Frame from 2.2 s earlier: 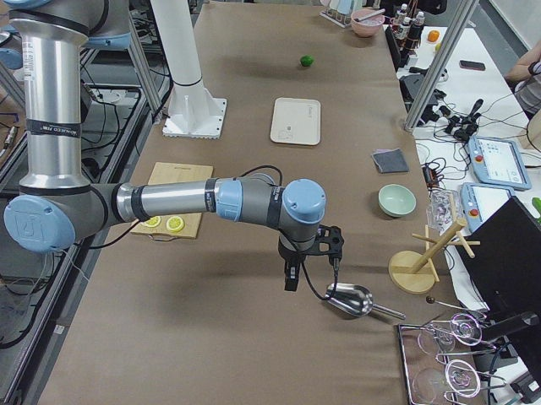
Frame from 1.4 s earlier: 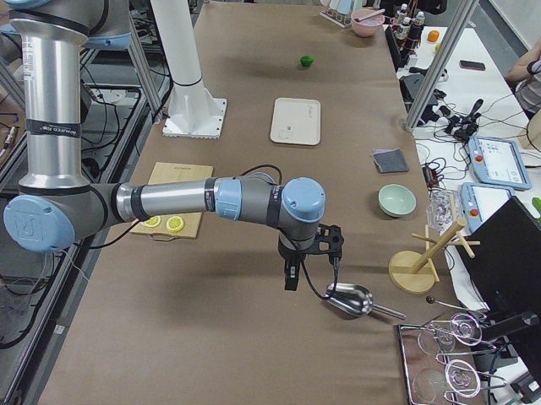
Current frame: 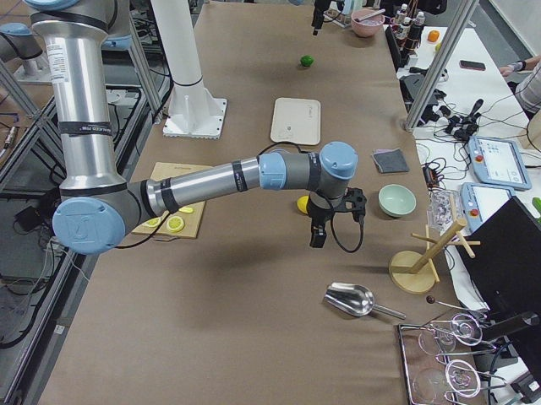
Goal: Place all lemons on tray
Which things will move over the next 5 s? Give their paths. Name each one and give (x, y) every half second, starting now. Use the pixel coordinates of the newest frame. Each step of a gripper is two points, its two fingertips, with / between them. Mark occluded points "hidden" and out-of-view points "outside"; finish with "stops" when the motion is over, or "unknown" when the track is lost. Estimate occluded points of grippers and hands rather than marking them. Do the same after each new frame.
yellow lemon: (309, 205) (309, 205) (309, 205) (309, 205) (309, 205) (309, 205) (309, 203) (310, 196) (309, 168) (308, 140) (306, 126)
green lime: (307, 61) (307, 61) (307, 61) (307, 61) (307, 60) (308, 58) (309, 48) (310, 40) (313, 44) (316, 49) (317, 53)
robot's left gripper: (315, 27)/(316, 35) (316, 42)/(315, 50) (312, 49)/(312, 56) (309, 55)/(309, 62) (308, 59)/(308, 64) (308, 58)/(308, 62) (309, 45)/(310, 49) (311, 36)/(312, 41) (316, 37)/(316, 42) (317, 45)/(318, 50) (318, 49)/(320, 54)
robot's right gripper: (312, 217)/(313, 244) (319, 195)/(321, 219) (319, 187)/(321, 208) (313, 189)/(316, 209) (311, 193)/(312, 212) (310, 195)/(311, 213) (309, 197)/(310, 214) (315, 190)/(316, 204) (328, 153)/(331, 167) (319, 126)/(321, 139) (304, 122)/(306, 134)

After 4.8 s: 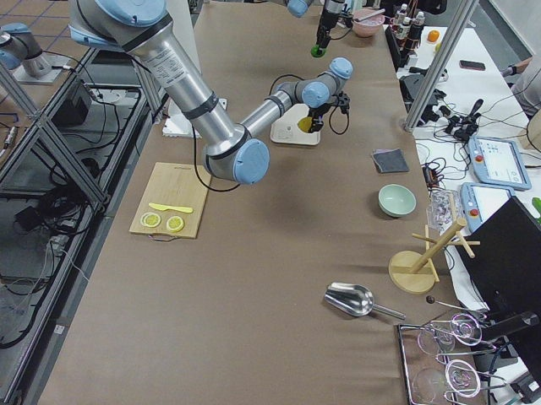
yellow lemon: (308, 125) (305, 128) (302, 132) (300, 134) hidden hidden hidden (300, 134) stops
green lime: (318, 51) (317, 54) (316, 57) (314, 63) (309, 78) (304, 92) (301, 101) (299, 105) stops
robot's left gripper: (318, 49)/(319, 54) (317, 51)/(319, 56) (314, 56)/(316, 62) (315, 58)/(316, 63) (308, 72)/(310, 77) (305, 90)/(307, 96) (300, 100)/(302, 107) (298, 98)/(301, 109) (304, 76)/(306, 86) (311, 46)/(311, 56) (305, 19)/(304, 26)
robot's right gripper: (309, 121)/(311, 133) (299, 126)/(301, 137) (298, 128)/(301, 140) (304, 126)/(308, 141) (321, 128)/(323, 145) (339, 149)/(341, 167) (339, 179)/(339, 200) (325, 195)/(328, 218) (324, 213)/(325, 238) (326, 228)/(326, 255) (327, 238)/(327, 266)

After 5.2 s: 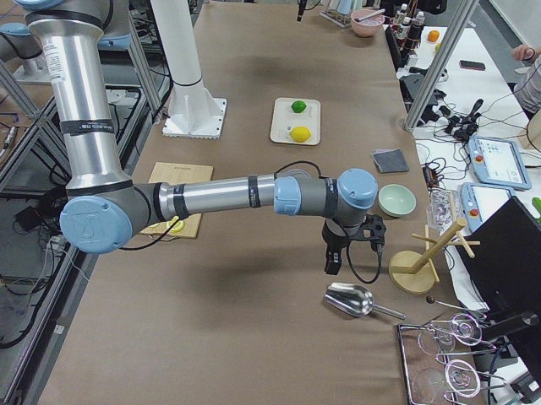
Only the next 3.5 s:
robot's left gripper: (302, 13)/(300, 21) outside/(299, 4) outside stops
robot's right gripper: (329, 241)/(328, 270) (329, 247)/(329, 276) (324, 261)/(322, 291) (308, 267)/(305, 298) stops

